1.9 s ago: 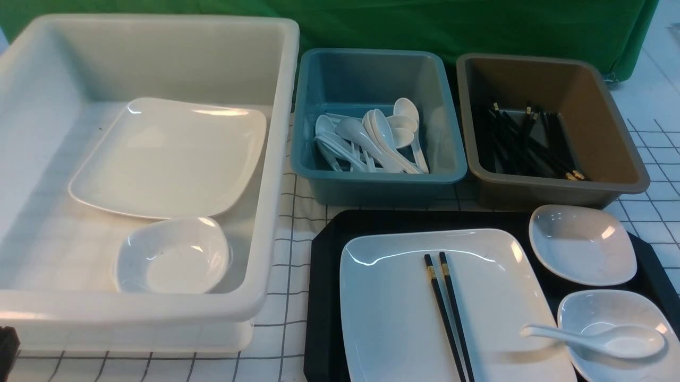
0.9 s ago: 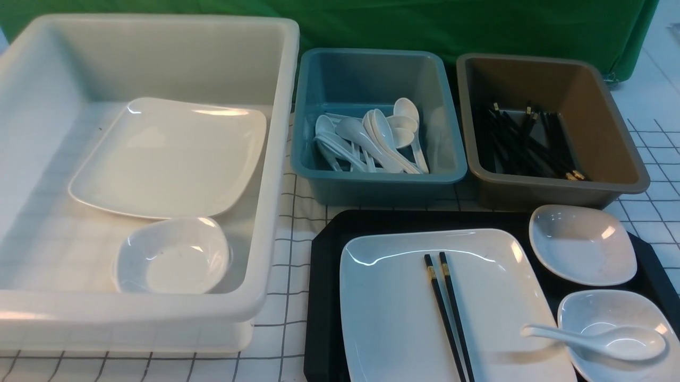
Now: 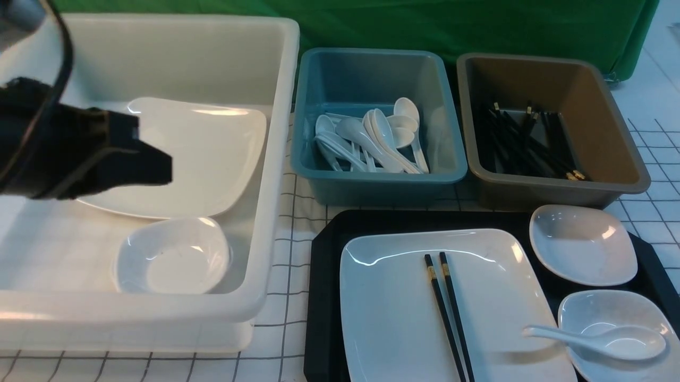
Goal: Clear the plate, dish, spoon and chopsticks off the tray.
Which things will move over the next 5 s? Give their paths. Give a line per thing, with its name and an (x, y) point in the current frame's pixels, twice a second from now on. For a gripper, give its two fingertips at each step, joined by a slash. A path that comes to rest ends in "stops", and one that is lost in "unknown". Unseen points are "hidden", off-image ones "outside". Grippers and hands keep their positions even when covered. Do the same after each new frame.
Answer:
white soup spoon: (603, 340) (603, 340) (603, 338) (567, 301) (477, 214) (387, 126) (353, 107) hidden hidden (353, 107) (353, 107)
robot's left gripper: (164, 166)/(165, 165) (384, 295)/(384, 295) (429, 335)/(430, 336) (441, 311)/(442, 312) (404, 214)/(405, 214) (321, 111)/(322, 112) (315, 172)/(316, 172) (421, 320)/(422, 321) (454, 258)/(482, 268) (417, 269)/(465, 276) (425, 273)/(469, 283)
robot's right gripper: outside (621, 336)/(627, 330) (544, 349)/(564, 319) (527, 342)/(534, 329) (498, 177)/(501, 174) (396, 46)/(403, 44) (378, 55)/(405, 51) (577, 84)/(577, 84) outside outside outside

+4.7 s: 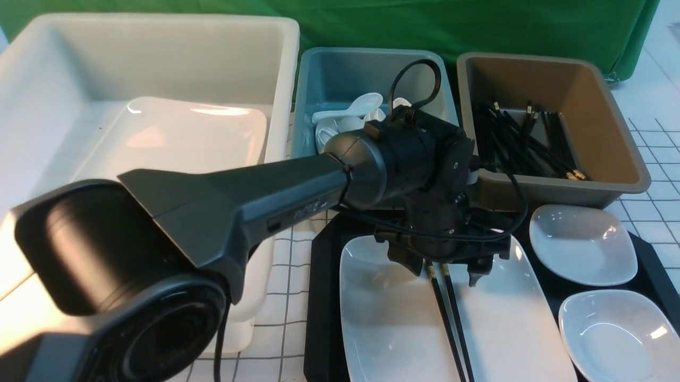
pair of black chopsticks: (450, 320) (436, 324) (422, 327) (443, 300) (516, 226) (545, 110) (533, 125) (532, 133) stops
robot's left gripper: (425, 270)/(474, 277) (431, 276)/(473, 290) (430, 277)/(461, 288) (452, 277)/(460, 280) (581, 130)/(591, 132) outside (579, 10)/(588, 13) (532, 38)/(574, 49) (514, 92)/(515, 92) (461, 226)/(462, 226) (397, 337)/(398, 338)
robot's right gripper: outside outside outside outside outside outside outside outside outside (629, 347)/(656, 322) outside/(619, 361)

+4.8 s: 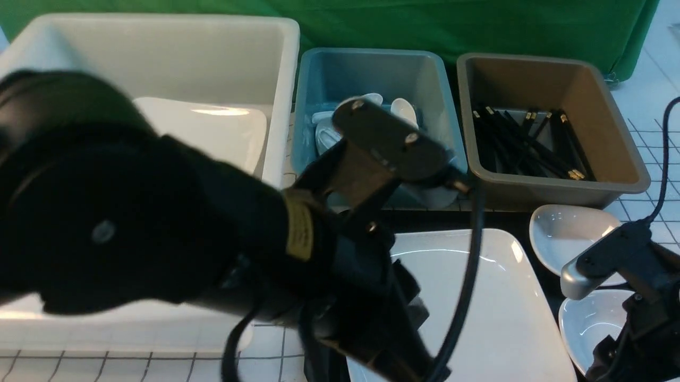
small white dish: (622, 337) (619, 335) (589, 249) (559, 162) (355, 122) (198, 172) (178, 233) (175, 251) (170, 252) stops
small white dish: (582, 245) (582, 245) (588, 245) (594, 244) (596, 244) hidden hidden hidden (596, 244) (596, 244) (595, 233)
white square plate: (450, 316) (457, 309) (461, 312) (465, 316) stops
robot's left gripper: (422, 311)/(423, 312) (404, 330)/(405, 331) (414, 320)/(415, 321) (433, 234)/(434, 235) (70, 46)/(71, 47) outside (44, 163)/(45, 162) (67, 154)/(69, 154) (289, 203)/(290, 203) (405, 325)/(406, 325) (382, 331)/(383, 332)
robot's right gripper: (596, 378)/(626, 350) outside/(614, 374) (596, 381)/(609, 367) (605, 244)/(608, 241) (354, 149)/(358, 146) (152, 181)/(155, 178) (154, 222)/(162, 212) (186, 206)/(202, 188) (482, 60)/(487, 57) (591, 274)/(618, 253) (573, 285)/(595, 262)

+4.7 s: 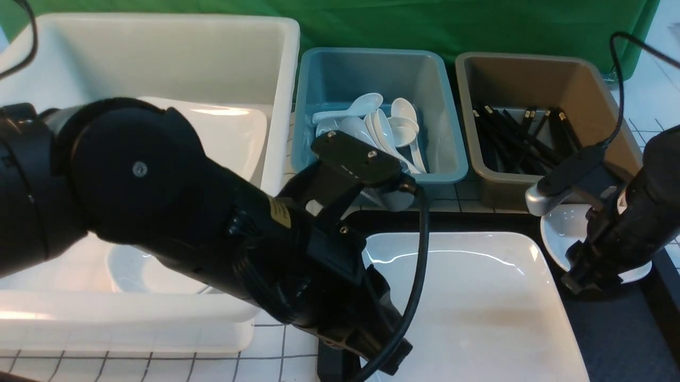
small white dish: (596, 244) (594, 225) (592, 207) (504, 196) (287, 199) (160, 213) (167, 244) (169, 250) stops
robot's left gripper: (395, 324)/(396, 325) (373, 331)/(374, 332) (373, 330)/(374, 331) (283, 214)/(284, 214) outside (30, 137)/(32, 137) (51, 133)/(52, 133) (289, 227)/(290, 228) (366, 285)/(367, 285) (365, 261)/(366, 261) (347, 254)/(348, 255)
robot's right gripper: (578, 281)/(603, 259) (565, 287)/(585, 263) (582, 264)/(584, 261) (480, 146)/(483, 143) (170, 152)/(173, 148) (149, 241)/(154, 235) (147, 213)/(182, 182) (510, 118)/(511, 118) (570, 253)/(610, 254) (513, 245)/(548, 248) (507, 259)/(522, 260)

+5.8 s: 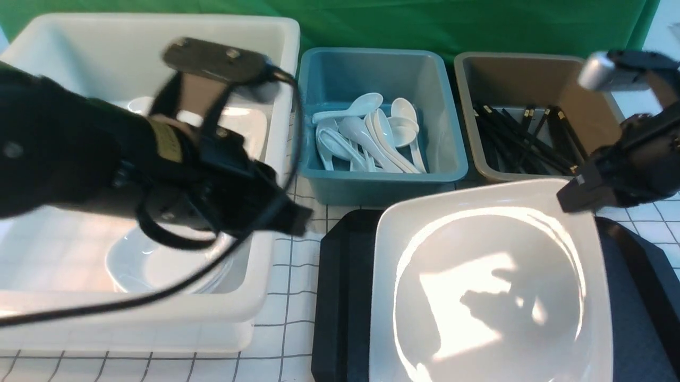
white square plate: (491, 295) (378, 152) (260, 45) (156, 77) (165, 102) (172, 124) (171, 135) (171, 146) (170, 155) stops
robot's left gripper: (282, 206)/(283, 206) (121, 122)/(123, 122) (37, 112)/(38, 112) (35, 102)/(36, 102) (34, 99)/(36, 99) (34, 99)/(36, 99) (34, 100)/(36, 100) (46, 134)/(48, 134) (93, 217)/(95, 217) (91, 206)/(93, 206) (99, 149)/(101, 149)
robot's right gripper: (562, 202)/(564, 201) (555, 37)/(558, 37) outside outside (236, 36)/(238, 35) (231, 45)/(245, 42) (240, 39)/(260, 36) outside outside outside outside

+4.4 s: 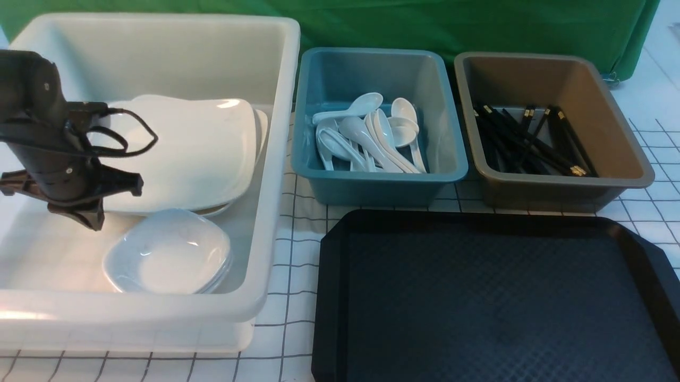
robot's left gripper: (98, 221)/(99, 221) (81, 171)/(82, 171) (227, 31)/(229, 31) (126, 53)/(128, 54) (113, 229)/(115, 230) (112, 228)/(114, 229) (76, 239)/(79, 239) outside/(2, 319) (11, 337)/(13, 337) stops

